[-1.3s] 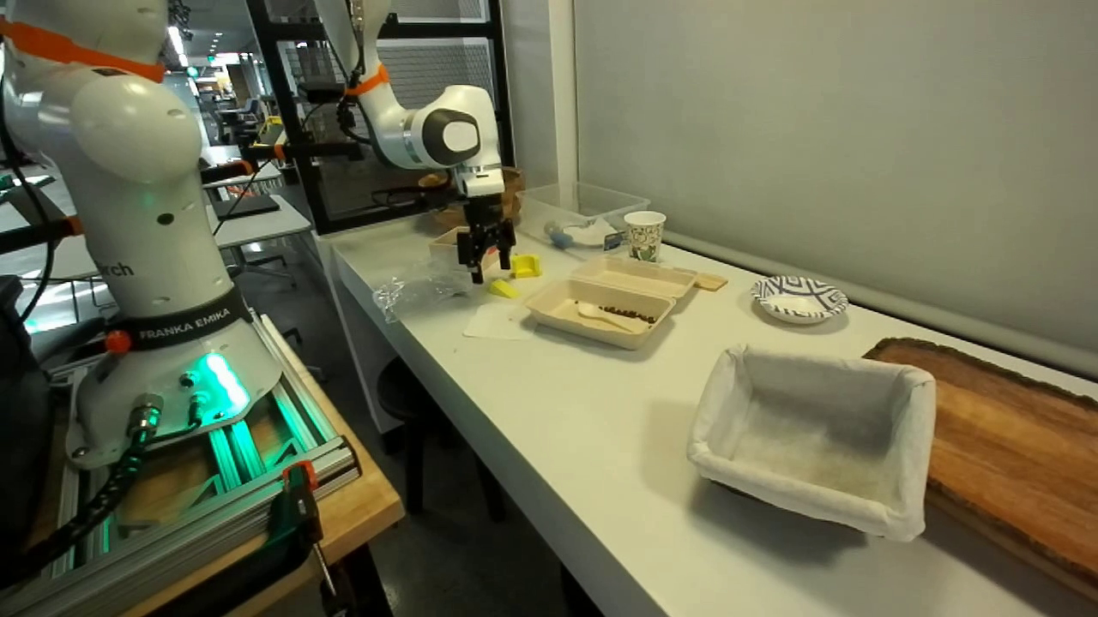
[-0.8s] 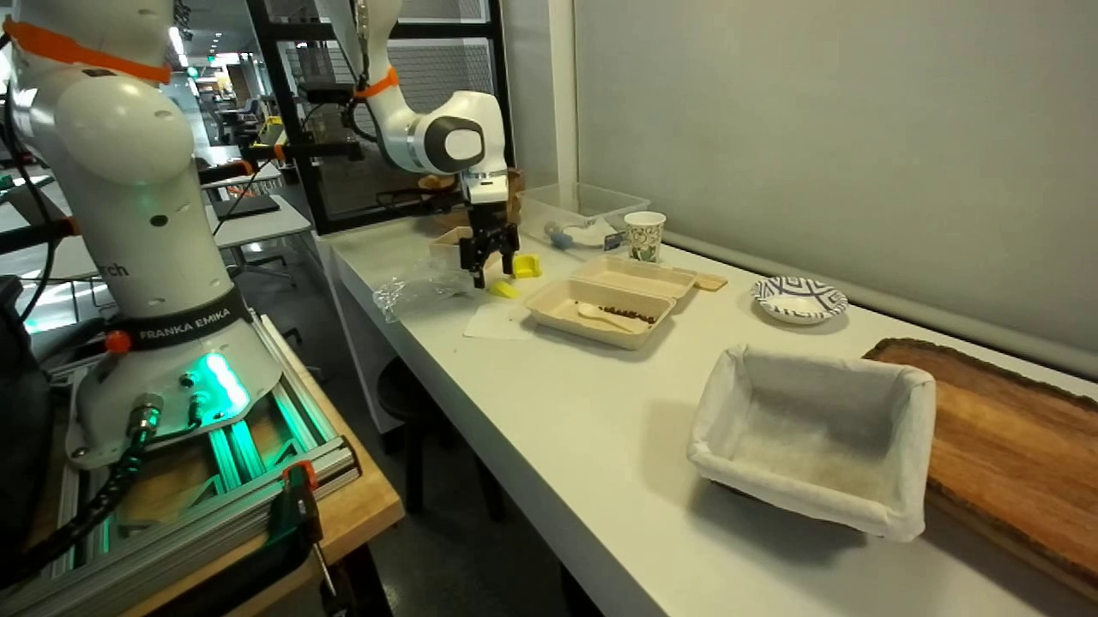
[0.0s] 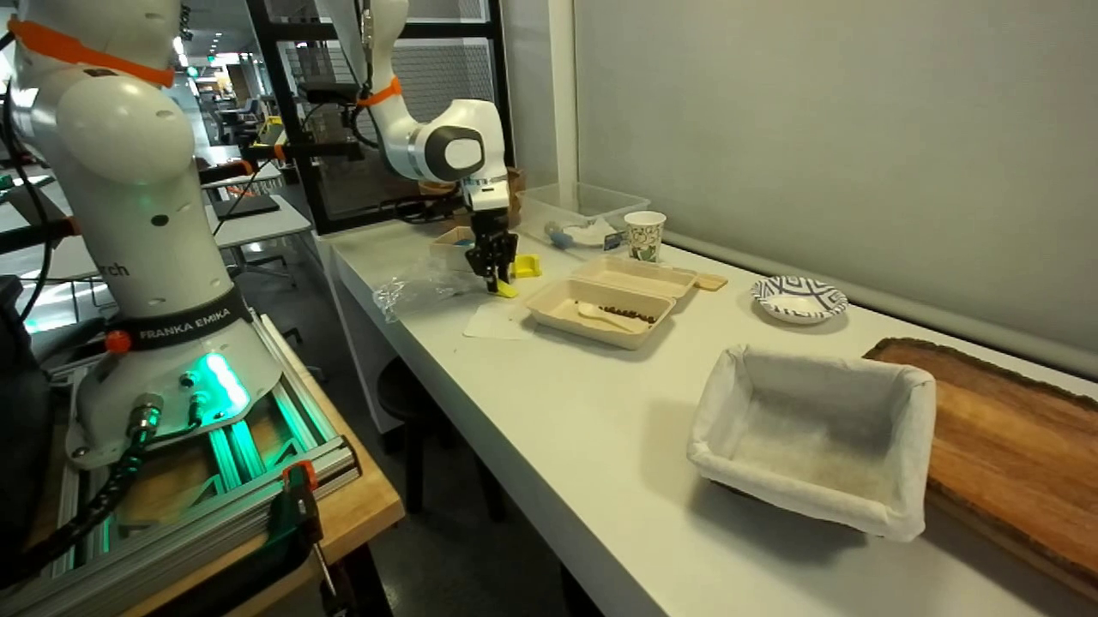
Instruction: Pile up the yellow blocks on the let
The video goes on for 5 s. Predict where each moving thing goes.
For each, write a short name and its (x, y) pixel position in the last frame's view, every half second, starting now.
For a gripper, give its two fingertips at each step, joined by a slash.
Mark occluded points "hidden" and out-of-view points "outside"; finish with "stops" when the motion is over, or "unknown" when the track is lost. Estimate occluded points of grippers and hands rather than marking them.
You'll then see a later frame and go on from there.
yellow block: (503, 288) (496, 259) (500, 254) (504, 251) (509, 250) (514, 255) (518, 258) stops
gripper: (494, 290)/(503, 284) (486, 259)/(492, 255) (488, 243)/(493, 239) (496, 237)/(498, 234) (507, 242)/(508, 238) (513, 248)/(513, 244) (516, 251)/(515, 246) stops

